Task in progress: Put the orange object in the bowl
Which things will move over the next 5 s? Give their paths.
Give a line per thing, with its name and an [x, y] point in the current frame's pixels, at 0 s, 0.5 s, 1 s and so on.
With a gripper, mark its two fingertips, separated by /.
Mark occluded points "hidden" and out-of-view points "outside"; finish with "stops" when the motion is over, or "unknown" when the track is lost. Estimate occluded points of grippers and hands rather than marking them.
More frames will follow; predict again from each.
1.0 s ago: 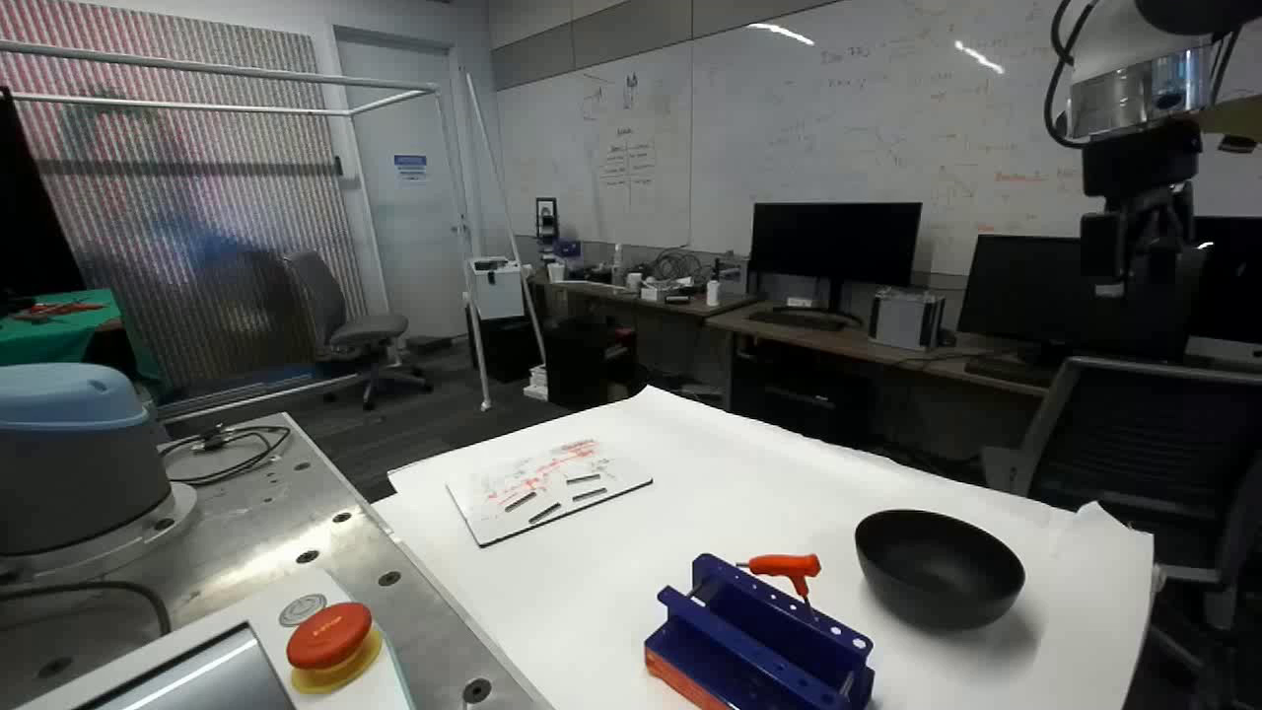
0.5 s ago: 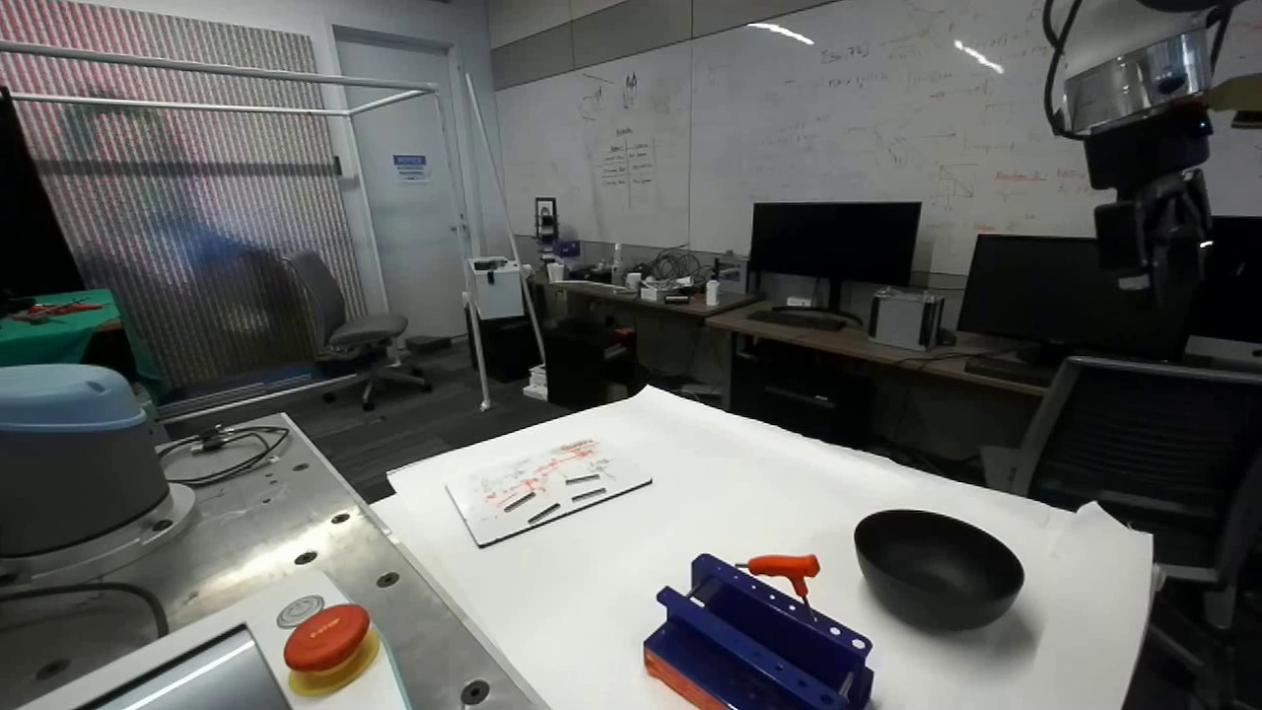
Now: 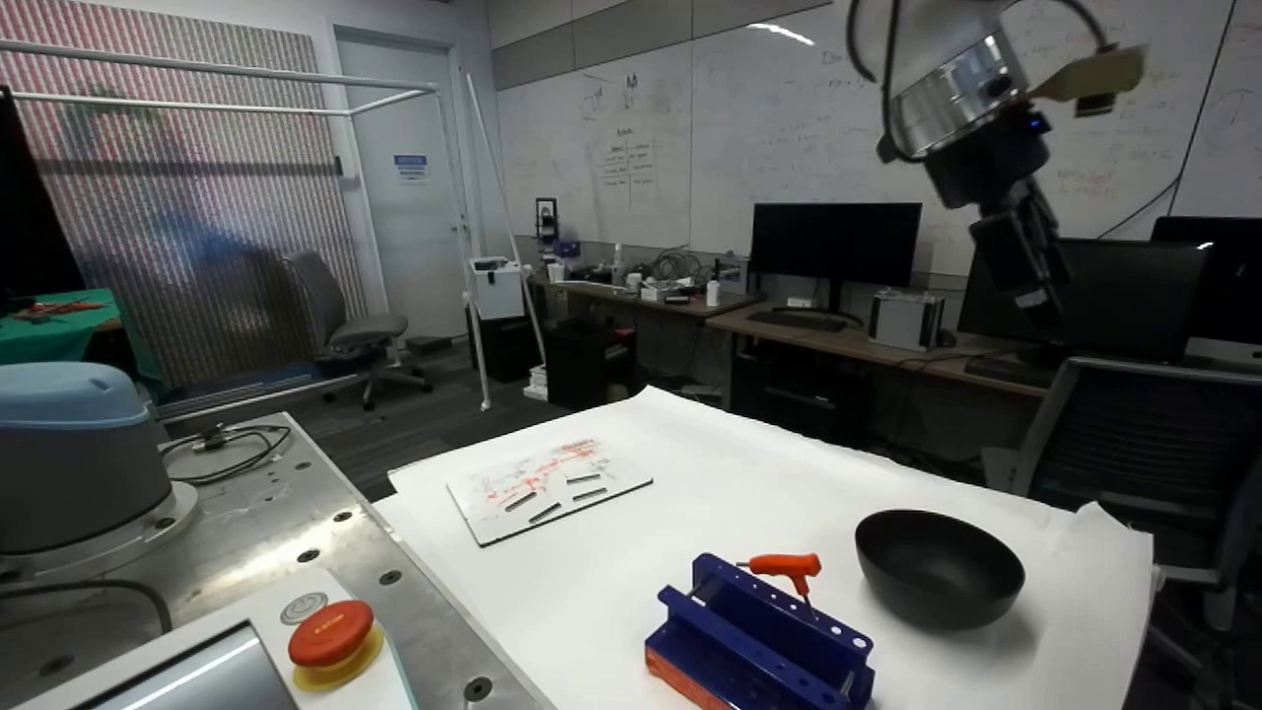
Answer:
orange T-handle hex key: [799, 586] [799, 586] [799, 586] [799, 586] [799, 586] [800, 583] [764, 564] [717, 532] [691, 460] [786, 389] [864, 456]
blue tool rack: [759, 647] [759, 647] [759, 647] [759, 647] [759, 647] [761, 645] [735, 648] [714, 651] stops
gripper: [1058, 288]/[1050, 328] [917, 387]/[907, 433] [859, 474]/[833, 518] [813, 518]/[781, 568] [811, 547]/[791, 581] [805, 561]/[797, 573] [773, 541]/[765, 553] [716, 507]/[708, 519] [682, 433]/[672, 444] [787, 364]/[778, 375] [856, 433]/[848, 445]

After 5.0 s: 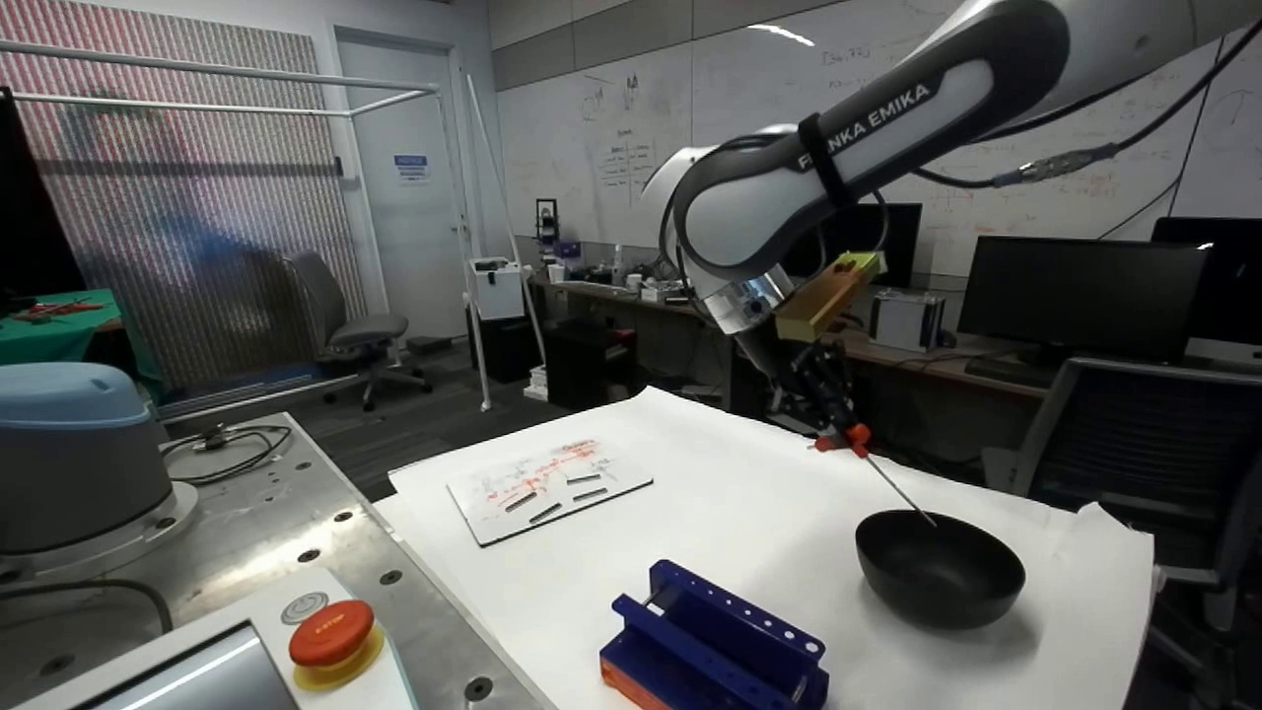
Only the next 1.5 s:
orange T-handle hex key: [864, 456] [886, 496] [895, 509] [871, 538]
gripper: [856, 433]/[848, 445] [876, 478]/[869, 489] [886, 487]/[880, 498] [887, 469]/[869, 497]

